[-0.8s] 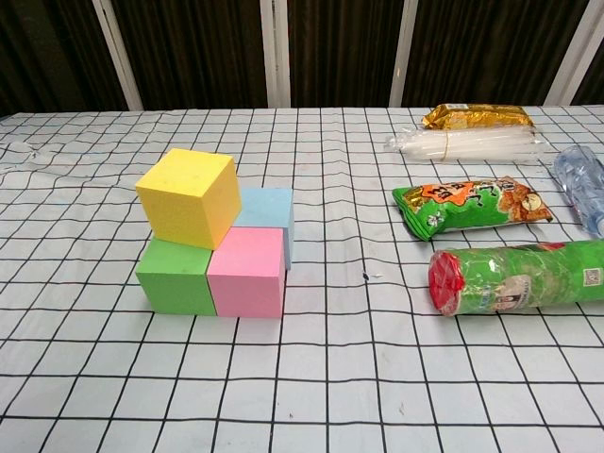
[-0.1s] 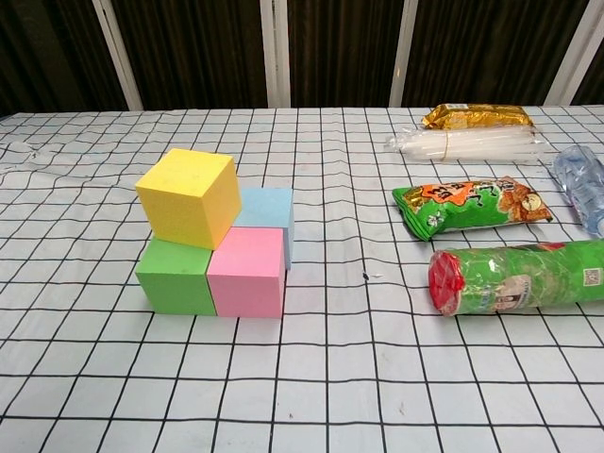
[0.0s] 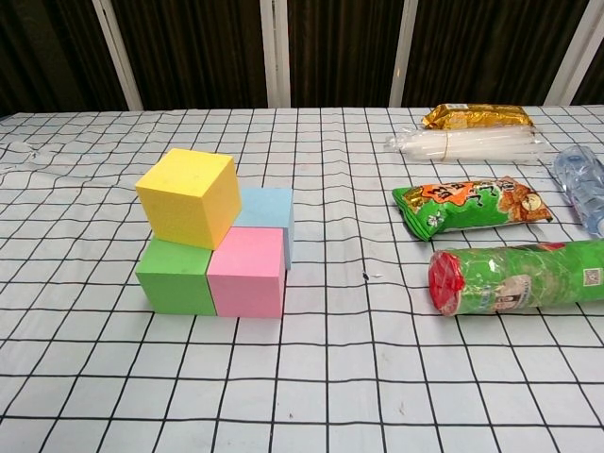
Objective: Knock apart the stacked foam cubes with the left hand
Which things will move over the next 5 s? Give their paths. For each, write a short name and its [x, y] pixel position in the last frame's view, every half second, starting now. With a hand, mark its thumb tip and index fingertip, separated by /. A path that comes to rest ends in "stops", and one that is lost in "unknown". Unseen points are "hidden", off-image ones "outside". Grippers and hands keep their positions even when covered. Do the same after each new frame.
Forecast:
yellow foam cube: [190, 198] [190, 198] [190, 198] [190, 198] [190, 198] [161, 175] [105, 165] [51, 162] [49, 157] stops
five-fingered robot hand: outside outside [0, 151]/[49, 64] [68, 211]/[153, 122] [139, 226]/[214, 136] [128, 201]/[188, 126] [69, 178]/[116, 103] [5, 176]/[60, 88] [8, 226]/[82, 134] [8, 298]/[96, 208] [81, 309]/[166, 220]

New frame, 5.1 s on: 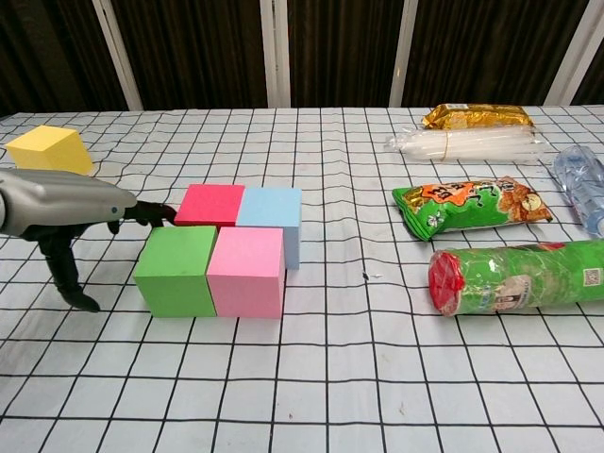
green foam cube: [179, 271] [179, 271] [163, 254] [82, 217] [23, 217] [19, 231] stops
red foam cube: [211, 224] [250, 224] [262, 225] [262, 225] [262, 225] [262, 225] [262, 225] [262, 225] [262, 225] [261, 226] [202, 175]
light blue foam cube: [270, 227] [309, 225] [322, 224] stops
pink foam cube: [247, 273] [247, 273] [247, 273] [247, 273] [247, 273] [247, 273] [247, 273] [250, 273] [279, 275] stops
five-fingered robot hand: [98, 310]/[179, 220] [137, 314]/[215, 224] [138, 292]/[206, 217] [58, 249]/[124, 180] [3, 247]/[68, 168] [36, 231]/[102, 146] [130, 236]/[189, 147] [217, 253]/[267, 161] [249, 253]/[301, 157] [244, 257]/[286, 189] [194, 202]/[229, 138]

